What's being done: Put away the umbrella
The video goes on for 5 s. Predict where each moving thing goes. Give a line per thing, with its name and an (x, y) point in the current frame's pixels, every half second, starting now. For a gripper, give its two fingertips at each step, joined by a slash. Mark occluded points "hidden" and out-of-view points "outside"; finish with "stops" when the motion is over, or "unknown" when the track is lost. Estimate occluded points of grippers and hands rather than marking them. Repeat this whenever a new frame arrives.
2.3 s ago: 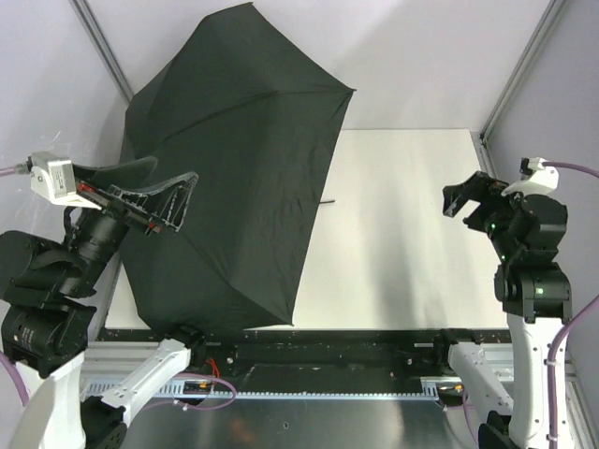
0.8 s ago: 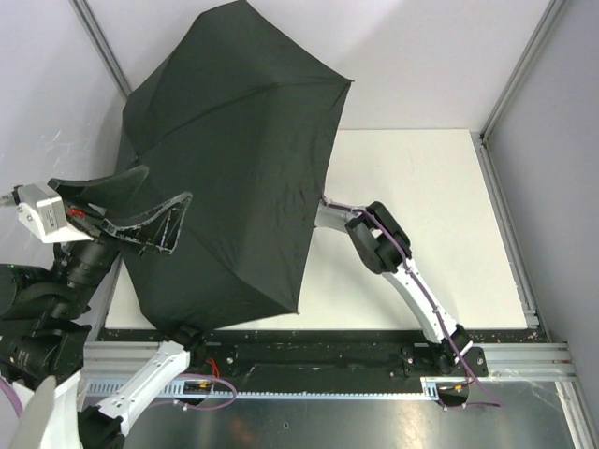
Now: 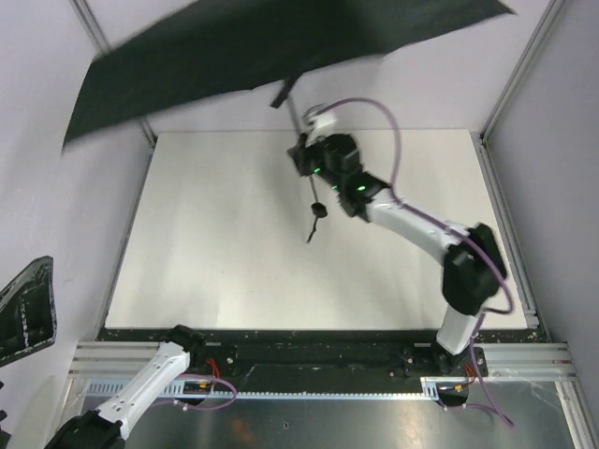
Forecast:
black umbrella: (276, 42) (356, 70) (421, 94) (417, 94) (413, 95) (429, 109) (426, 108) (404, 94) (350, 86) (345, 87) (369, 105)
robot's left gripper: outside/(44, 245) (176, 188)/(204, 208) (314, 243)/(330, 252) (340, 245)/(353, 251) (350, 247)/(354, 250) (350, 247)/(350, 247) (336, 243)/(338, 244) (344, 251)/(347, 254) (321, 247)/(322, 247) (319, 247)/(320, 247) (323, 258)/(324, 258)
robot's right gripper: (291, 150)/(292, 149) (351, 159)/(352, 159) (342, 194)/(343, 194) (331, 202)/(332, 202) (333, 204)/(333, 204) (343, 196)/(349, 199) (350, 183)/(350, 183) (329, 184)/(328, 184) (334, 171)/(340, 174) (340, 144)/(353, 149) (351, 103)/(361, 112)

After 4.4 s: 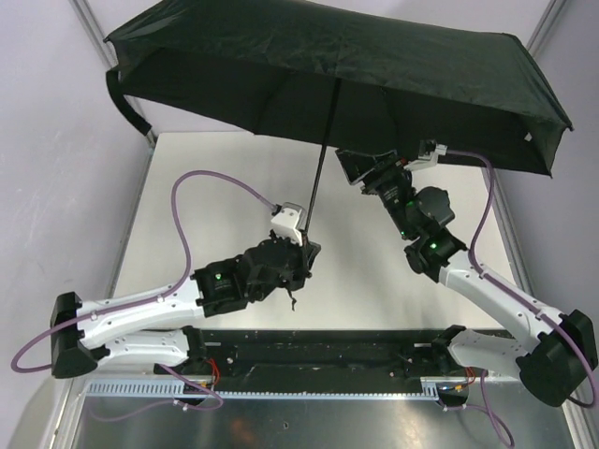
black umbrella: (342, 84) (369, 105) (366, 105) (367, 107) (372, 111) (370, 107) (351, 159) (363, 135) (369, 109) (347, 124) (329, 132)
robot's left gripper: (318, 244)/(319, 245) (323, 258)/(324, 258) (325, 260)/(325, 260) (325, 262)/(326, 262) (328, 263)/(328, 263) (327, 260)/(327, 261) (315, 269)/(315, 269) (313, 248)/(313, 248) (311, 246)/(312, 247) (311, 235)/(330, 244) (320, 252)/(333, 258)
robot's right gripper: (339, 149)/(352, 154) (348, 108)/(359, 116) (351, 94)/(358, 103) (350, 92)/(361, 104) (366, 92)/(369, 96) (356, 90)/(359, 94) (361, 104)/(365, 107) (327, 135)/(327, 135) (321, 150)/(325, 150) (305, 181)/(306, 181) (308, 184)/(307, 183)

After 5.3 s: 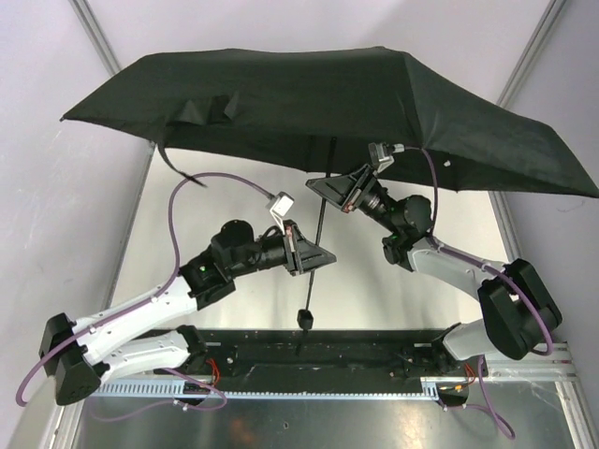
black umbrella: (328, 123) (330, 132) (331, 137) (329, 133) (336, 149) (343, 172) (330, 155) (301, 104) (298, 107) (300, 112) (308, 114)
robot's left gripper: (334, 255)/(334, 255) (330, 265)/(330, 265) (328, 266)/(329, 266) (329, 263)/(329, 263) (329, 274)/(329, 274) (326, 288)/(326, 288) (325, 287)/(325, 287) (316, 222)/(316, 222) (307, 226)/(307, 226) (300, 229)/(300, 229) (291, 231)/(310, 238)
robot's right gripper: (308, 180)/(307, 180) (339, 129)/(333, 134) (347, 115)/(342, 121) (341, 117)/(341, 118) (339, 127)/(339, 128) (344, 145)/(346, 145) (340, 148)/(342, 147) (292, 203)/(304, 197) (302, 183)/(319, 179) (280, 150)/(291, 149) (297, 158)/(297, 158)

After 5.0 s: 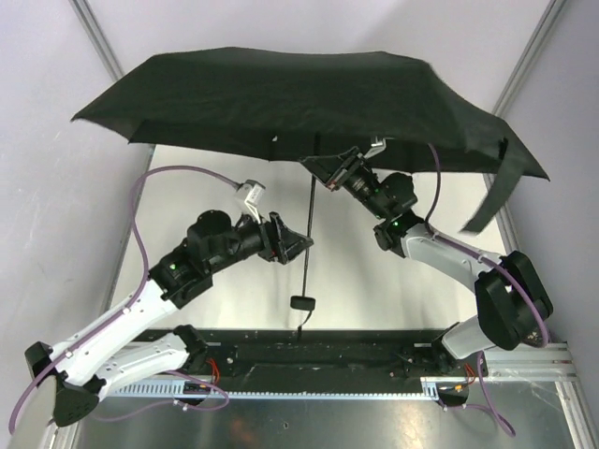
black umbrella: (309, 114) (322, 121) (331, 124) (335, 117) (340, 110) (339, 111) (336, 118) (332, 125) (332, 137) (353, 146) (347, 155)
robot's left gripper: (293, 232)/(312, 239) (329, 251)/(330, 251) (323, 250)/(323, 250) (320, 251)/(320, 251) (323, 246)/(323, 246) (323, 242)/(323, 242) (321, 240)/(321, 240) (313, 246)/(313, 246) (303, 272)/(303, 272) (312, 248)/(322, 252) (308, 265)/(323, 270)
robot's right gripper: (300, 157)/(300, 158) (309, 157)/(308, 157) (308, 135)/(319, 139) (335, 112)/(346, 123) (343, 106)/(349, 116) (346, 108)/(350, 113) (343, 114)/(344, 116) (322, 133)/(324, 134) (311, 172)/(313, 173) (322, 170)/(323, 171) (323, 173)/(323, 174)

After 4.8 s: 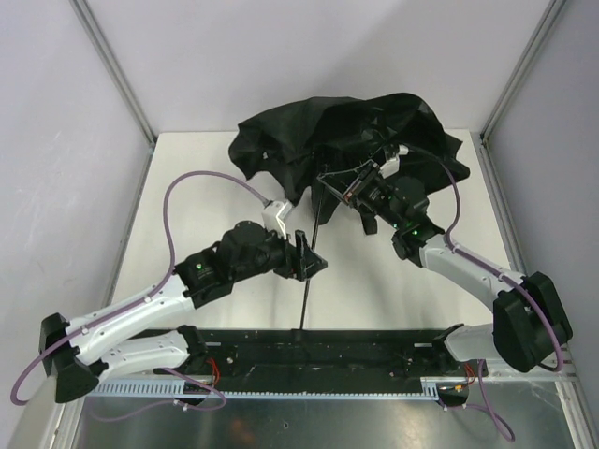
black umbrella: (346, 154) (349, 158) (352, 161) (342, 159) (348, 164) (353, 170) (353, 175) (352, 177) (352, 179) (350, 181) (359, 180)
robot's left gripper: (306, 254)/(326, 261) (314, 270)/(314, 270) (305, 277)/(305, 277) (302, 266)/(303, 266) (307, 270)/(307, 270) (307, 269)/(307, 269) (315, 263)/(315, 263) (309, 264)/(309, 264) (309, 265)/(310, 266) (309, 270)/(309, 270) (306, 272)/(306, 272)
robot's right gripper: (320, 175)/(320, 176) (331, 168)/(331, 169) (317, 210)/(318, 210) (305, 195)/(320, 204) (320, 162)/(332, 176) (332, 163)/(339, 171) (315, 218)/(315, 218) (336, 173)/(350, 188) (346, 176)/(351, 183) (348, 171)/(352, 178) (350, 172)/(352, 175)

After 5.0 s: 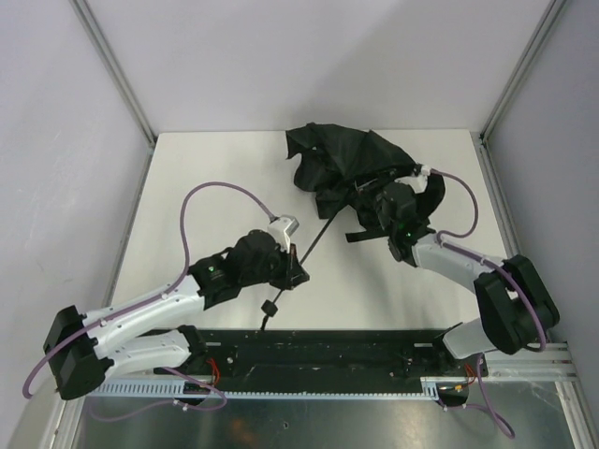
black umbrella: (360, 180) (317, 207) (323, 212) (328, 222) (327, 232) (324, 238) (312, 234) (274, 215) (259, 199) (254, 199) (253, 200)
robot's left gripper: (307, 273)/(307, 273) (310, 252)/(310, 252) (297, 251)/(315, 259) (265, 208)/(285, 222) (312, 202)/(328, 216) (337, 209)/(352, 219) (327, 203)/(333, 206) (260, 173)/(268, 172) (238, 160)/(247, 158) (234, 161)/(243, 158) (231, 164)/(240, 160)
robot's right gripper: (353, 173)/(355, 177) (312, 209)/(314, 211) (329, 200)/(332, 199) (342, 220)/(344, 214) (340, 237)/(340, 230) (336, 244)/(336, 237) (334, 254)/(343, 231) (336, 255)/(350, 250) (296, 260)/(310, 260) (287, 238)/(301, 242) (298, 237)/(306, 240)

